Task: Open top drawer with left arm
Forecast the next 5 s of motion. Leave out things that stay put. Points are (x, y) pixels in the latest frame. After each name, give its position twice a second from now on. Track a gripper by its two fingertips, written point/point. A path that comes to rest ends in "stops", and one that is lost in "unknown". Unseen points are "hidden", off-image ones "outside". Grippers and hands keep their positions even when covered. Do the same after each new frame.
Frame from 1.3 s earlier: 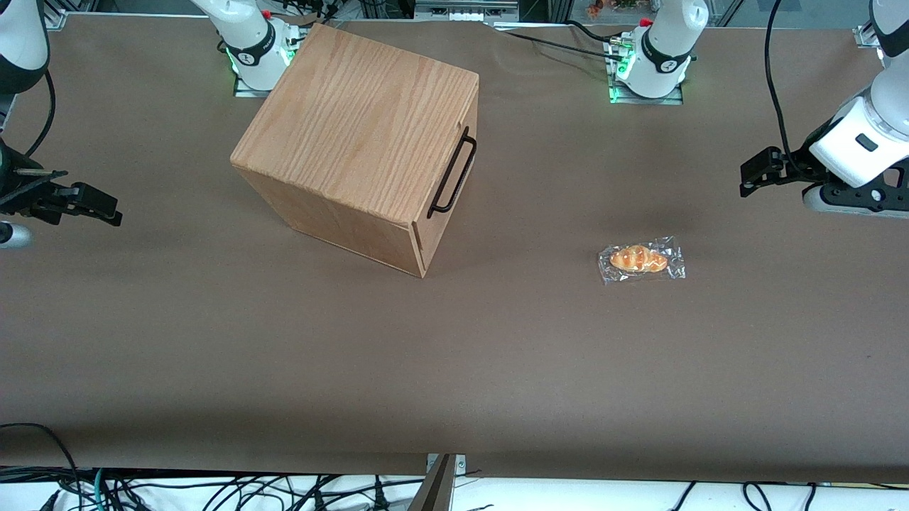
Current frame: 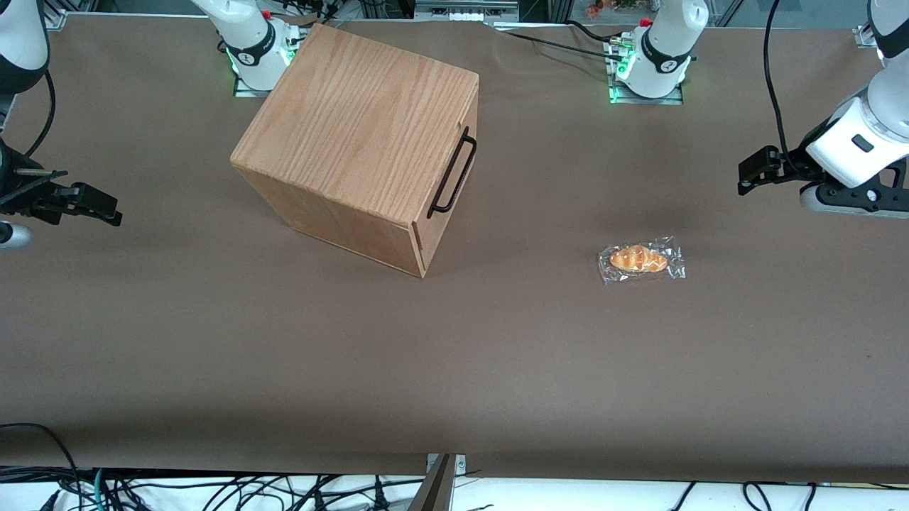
wooden top drawer with black handle: (388, 149) (388, 149) (388, 149) (388, 149) (388, 149) (388, 149) (388, 149) (390, 150) (401, 153) (411, 157) (422, 161)
gripper: (741, 189)/(798, 194) (732, 186)/(788, 192) (623, 175)/(673, 189) (520, 172)/(562, 195) (472, 176)/(509, 200) (457, 170)/(493, 193) (455, 173)/(491, 195) (457, 173)/(494, 190) (462, 177)/(499, 194) (478, 184)/(516, 200) (492, 188)/(530, 202)

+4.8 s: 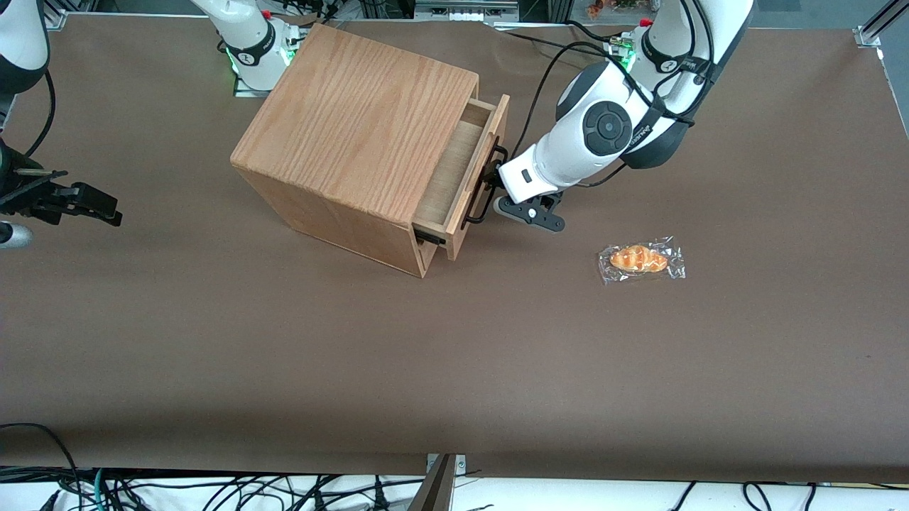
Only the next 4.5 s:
wooden top drawer with black handle: (418, 159) (430, 163) (442, 167) (453, 171) (461, 174) (468, 177) (475, 179) stops
gripper: (488, 187)/(526, 202) (499, 190)/(537, 205) (510, 195)/(548, 210) (526, 201)/(563, 217) (532, 204)/(570, 220) (538, 206)/(575, 223) (545, 208)/(582, 226) (566, 193)/(606, 213) (658, 178)/(711, 195) (730, 188)/(788, 196)

